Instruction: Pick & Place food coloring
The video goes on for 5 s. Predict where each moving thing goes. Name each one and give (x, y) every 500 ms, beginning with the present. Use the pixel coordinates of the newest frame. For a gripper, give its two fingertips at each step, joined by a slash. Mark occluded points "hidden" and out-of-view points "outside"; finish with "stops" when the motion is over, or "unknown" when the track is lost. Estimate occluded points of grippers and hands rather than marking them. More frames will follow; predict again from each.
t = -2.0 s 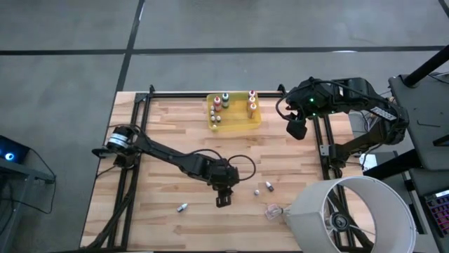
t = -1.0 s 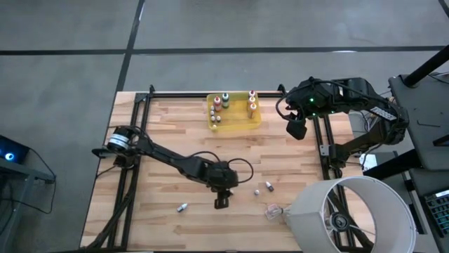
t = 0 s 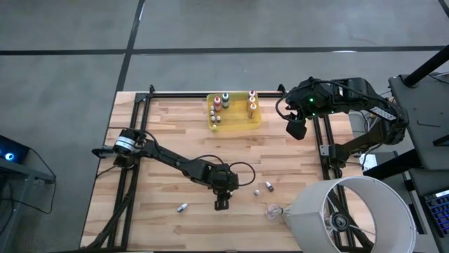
robot's left gripper: (232, 190)/(232, 196) (231, 190)/(231, 196) (237, 187)/(237, 193) (241, 187)/(241, 194) (242, 190)/(242, 196) (249, 191)/(249, 198) (239, 189)/(239, 196) (232, 190)/(232, 196) stops

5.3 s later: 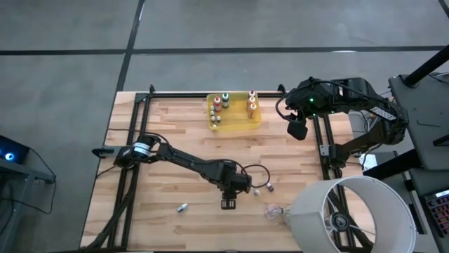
robot's left gripper: (233, 188)/(233, 194) (232, 188)/(233, 194) (231, 189)/(231, 195) (231, 191)/(231, 195) (231, 192)/(231, 194) (232, 185)/(232, 187) (235, 167)/(235, 169) (237, 139)/(238, 140) (229, 115)/(230, 117) (223, 115)/(223, 117) (220, 122)/(220, 124)

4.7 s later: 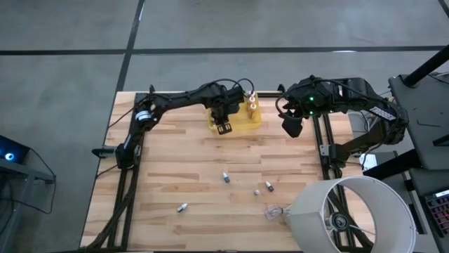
robot's left gripper: (221, 119)/(221, 121) (220, 123)/(221, 124) (221, 123)/(222, 124) (219, 124)/(220, 125) (220, 124)/(221, 126) (221, 126)/(222, 127) (221, 127)/(222, 128) (219, 126)/(220, 130) (224, 120)/(226, 124) (234, 114)/(235, 118) (225, 140)/(226, 145)

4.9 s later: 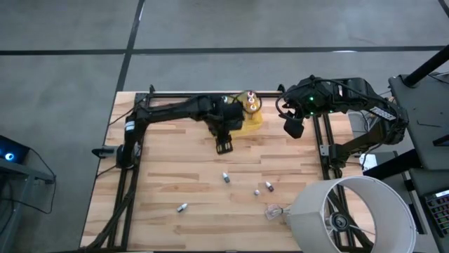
robot's left gripper: (226, 136)/(227, 140) (223, 154)/(224, 159) (232, 159)/(232, 164) (232, 147)/(232, 152) (216, 134)/(216, 139) (209, 134)/(210, 138) (207, 128)/(208, 133) (205, 122)/(206, 127) stops
robot's right gripper: (279, 115)/(282, 108) (280, 116)/(282, 108) (280, 116)/(282, 108) (272, 129)/(274, 122) (257, 145)/(257, 137) (248, 164)/(248, 156) (250, 180)/(249, 172) (258, 192)/(257, 184) (260, 196)/(258, 188) (258, 196)/(255, 190) (258, 196)/(256, 191)

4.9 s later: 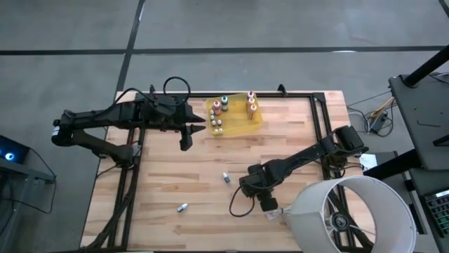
robot's left gripper: (205, 121)/(206, 126) (205, 121)/(206, 126) (205, 121)/(206, 125) (205, 120)/(206, 124) (204, 115)/(205, 119) (205, 111)/(206, 115) stops
robot's right gripper: (258, 196)/(256, 191) (256, 195)/(255, 192) (243, 176)/(243, 173) (233, 138)/(234, 136) (235, 116)/(236, 115) (234, 113)/(235, 111) (231, 114)/(232, 113) (233, 118)/(233, 116) (234, 120)/(234, 118) (233, 121)/(234, 117) (233, 118)/(234, 113)

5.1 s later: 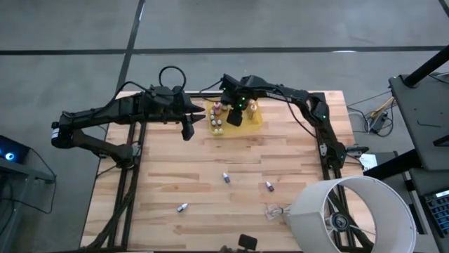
robot's right gripper: (232, 116)/(234, 111) (234, 119)/(235, 113) (236, 134)/(238, 128) (242, 152)/(243, 147) (250, 169)/(252, 164) (257, 179)/(260, 172) (262, 183)/(266, 177) (270, 189)/(274, 183) (268, 192)/(274, 186) stops

